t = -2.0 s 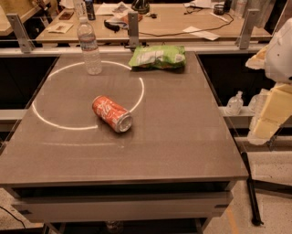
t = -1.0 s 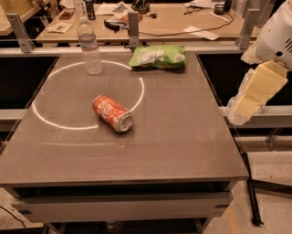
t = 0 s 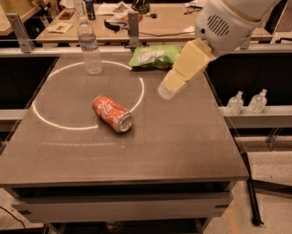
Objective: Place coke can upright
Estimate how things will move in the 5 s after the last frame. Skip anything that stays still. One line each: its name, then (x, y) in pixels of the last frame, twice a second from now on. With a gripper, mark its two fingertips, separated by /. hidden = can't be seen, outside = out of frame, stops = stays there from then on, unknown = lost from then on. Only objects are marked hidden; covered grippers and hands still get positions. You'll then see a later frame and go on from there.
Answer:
robot gripper: (164, 94)/(205, 56) (144, 105)/(190, 72) (130, 106)/(180, 76) (110, 108)/(165, 81) (93, 111)/(149, 85) (85, 112)/(141, 88) (77, 114)/(134, 91) (72, 120)/(128, 93) (69, 126)/(123, 97) (78, 130)/(123, 103) (86, 130)/(122, 104)

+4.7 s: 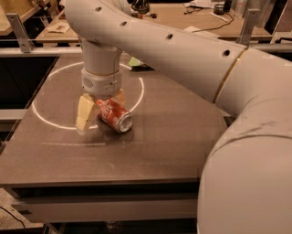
red coke can: (113, 114) (112, 114) (111, 113) (111, 110) (112, 99) (112, 89) (112, 90) (113, 96) (114, 100) (118, 104) (123, 109)
robot gripper: (81, 132)/(122, 105) (88, 128)/(121, 104) (95, 125)/(121, 102) (99, 118)/(119, 98) (98, 108)/(116, 89) (98, 97)/(113, 79) (97, 97)/(110, 80) (98, 102)/(108, 85) (101, 106)/(110, 89) (106, 110)/(115, 93) (111, 113)/(119, 97)

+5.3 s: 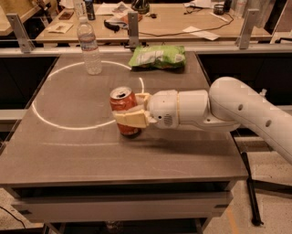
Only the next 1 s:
robot gripper: (114, 116)/(122, 99) (114, 120)/(124, 102) (115, 123)/(125, 104)

